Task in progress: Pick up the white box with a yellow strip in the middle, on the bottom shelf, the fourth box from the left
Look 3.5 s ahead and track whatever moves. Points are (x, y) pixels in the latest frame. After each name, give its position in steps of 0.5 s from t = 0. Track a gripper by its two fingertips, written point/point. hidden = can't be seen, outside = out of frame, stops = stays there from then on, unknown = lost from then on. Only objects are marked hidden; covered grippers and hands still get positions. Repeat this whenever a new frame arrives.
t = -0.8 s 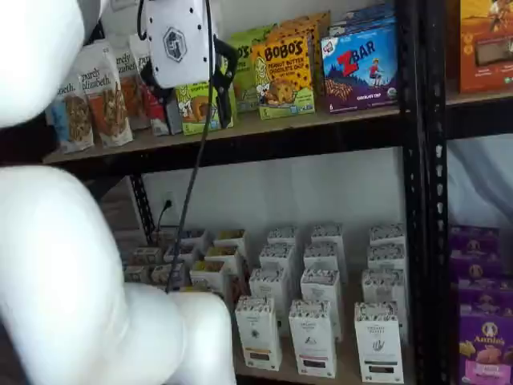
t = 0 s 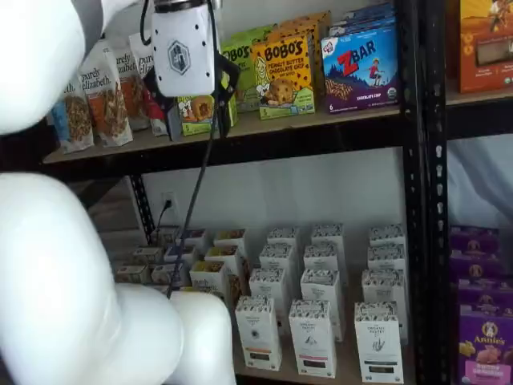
gripper: (176, 129)/(222, 128) (186, 151)/(229, 151) (195, 184)/(235, 183) (193, 213)/(230, 214) (197, 240)/(231, 239) (206, 247)/(237, 247) (217, 259)/(248, 259) (224, 283)/(253, 283)

